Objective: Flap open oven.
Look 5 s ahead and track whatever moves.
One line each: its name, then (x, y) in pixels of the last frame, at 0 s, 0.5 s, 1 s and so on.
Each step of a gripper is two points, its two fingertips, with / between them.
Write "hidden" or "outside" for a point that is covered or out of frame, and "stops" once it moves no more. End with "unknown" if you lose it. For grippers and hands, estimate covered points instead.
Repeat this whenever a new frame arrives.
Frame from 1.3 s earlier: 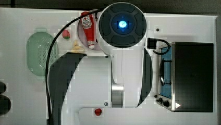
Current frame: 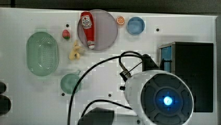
blue oven door with black handle: (166, 72) (166, 72) (166, 72) (166, 72) (166, 72) (166, 72) (163, 72) (157, 72) (152, 71) (148, 71) (147, 71)
gripper: (135, 90)/(130, 84) (152, 83)/(145, 78) (176, 80)/(169, 77) (179, 78)/(173, 77) (171, 77)/(166, 76) (171, 76)/(165, 75) (166, 74)/(160, 74) (152, 72)/(147, 72) (139, 72)/(135, 72) (134, 74)/(130, 74) (131, 70)/(127, 69)

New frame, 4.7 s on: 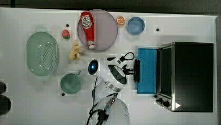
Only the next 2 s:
gripper: (134, 73)/(130, 73) (128, 64)/(124, 62) (121, 67)/(116, 63) (124, 77)/(119, 71) (130, 78)/(125, 71)

